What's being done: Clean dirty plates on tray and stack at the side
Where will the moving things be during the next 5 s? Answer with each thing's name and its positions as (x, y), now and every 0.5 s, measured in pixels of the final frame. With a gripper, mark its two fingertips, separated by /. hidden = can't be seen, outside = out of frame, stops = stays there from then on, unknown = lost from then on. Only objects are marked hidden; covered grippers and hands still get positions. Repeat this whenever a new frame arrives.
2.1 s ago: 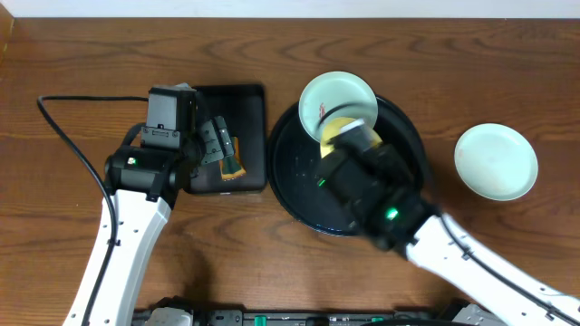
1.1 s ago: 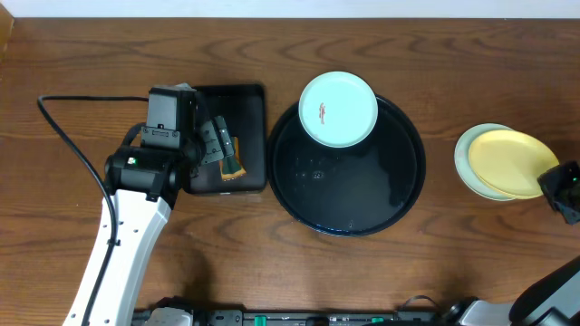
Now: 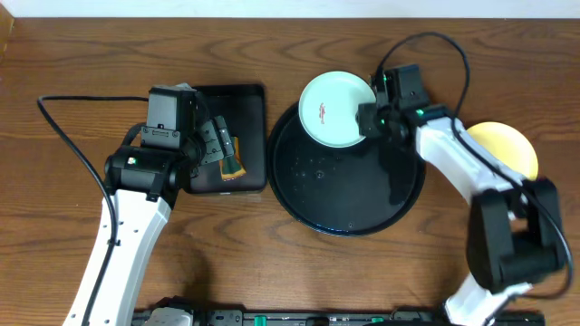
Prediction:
mint green plate: (338, 110) (336, 118) (353, 161) stops
robot's left gripper: (181, 144)/(222, 133) (181, 144)/(222, 133) (181, 144)/(222, 133) (181, 144)/(222, 133) (195, 145)/(226, 136) (223, 149)/(231, 147) (213, 163)/(231, 159) (226, 173)/(228, 172) (220, 161)/(237, 157) (229, 158)/(230, 157) (221, 163)/(229, 162)
robot's right gripper: (360, 114)/(380, 112) (375, 119)/(375, 119) (392, 165)/(393, 166) (386, 170)/(396, 170) (387, 143)/(401, 142) (388, 152)/(402, 151) stops

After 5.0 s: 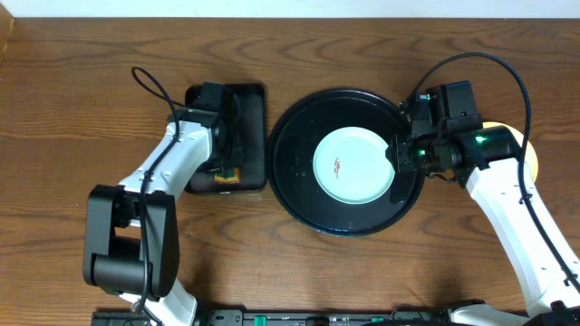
green and orange sponge: (227, 162) (227, 164) (237, 139) (282, 129) (322, 144) (341, 151) (342, 165) (338, 154) (347, 145) (336, 146) (324, 160)
robot's left gripper: (221, 163)/(229, 162) (226, 168)/(227, 168) (233, 143)/(234, 142) (256, 120)/(258, 120) (317, 147)/(319, 146) (339, 155)/(340, 154) (333, 169)/(335, 168) (314, 156)/(316, 156) (353, 147)/(355, 146) (329, 148)/(331, 148) (323, 165)/(325, 164)
robot's right gripper: (388, 154)/(402, 153) (388, 154)/(402, 153) (389, 148)/(401, 148) (386, 163)/(397, 163) (387, 162)/(390, 162) (386, 162)/(386, 162) stops

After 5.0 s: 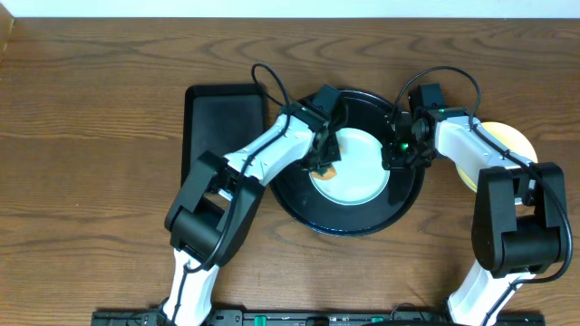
mint green plate: (349, 167) (350, 167) (349, 167) (348, 167) (348, 167) (349, 161) (350, 154) (353, 152) (355, 151) stops
green and orange sponge: (324, 160) (364, 183) (333, 179) hidden (227, 165) stops
robot's left gripper: (323, 165)/(325, 164) (360, 189)/(362, 189) (320, 178)/(322, 178) (279, 131)/(281, 131) (219, 145)/(224, 144) (209, 151)/(238, 141) (202, 141)/(238, 129) stops
robot's right gripper: (385, 165)/(385, 165) (384, 165)/(384, 165) (384, 165)/(384, 165) (384, 166)/(384, 166) (384, 166)/(384, 166) (385, 165)/(385, 165) (386, 140)/(386, 140) (384, 136)/(384, 136) (375, 138)/(375, 138) stops

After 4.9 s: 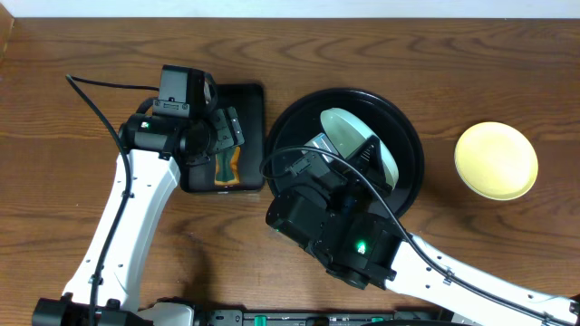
mint green plate: (359, 149) (360, 149) (360, 149) (358, 143) (357, 137) (374, 133) (455, 134) (496, 150) (499, 161) stops
robot's right gripper: (374, 140)/(374, 140) (374, 140)/(374, 140) (374, 139)/(374, 139) (378, 136)/(378, 136) (386, 134)/(386, 134) (387, 135)/(387, 135) (491, 142)/(491, 142) (545, 182)/(545, 182) (529, 136)/(540, 150) (425, 146)/(466, 149) (406, 174)/(447, 173)

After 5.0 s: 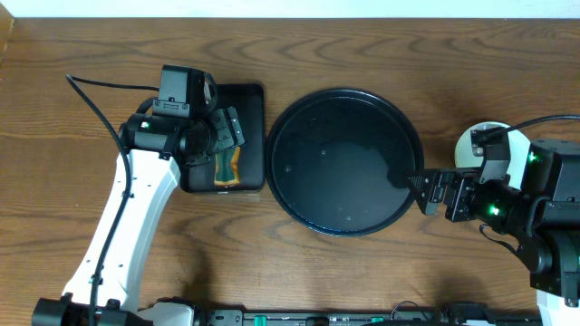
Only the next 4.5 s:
robot's left gripper: (201, 142)/(238, 129) (202, 142)/(238, 129) (201, 142)/(238, 129) (202, 142)/(238, 129) (202, 142)/(239, 129) (190, 166)/(229, 155) (144, 172)/(185, 161) (146, 183)/(185, 174) (156, 189)/(193, 181) (157, 190)/(194, 181)
robot's right gripper: (406, 174)/(447, 173) (415, 204)/(465, 191) (405, 206)/(450, 195) (408, 192)/(456, 181) stops

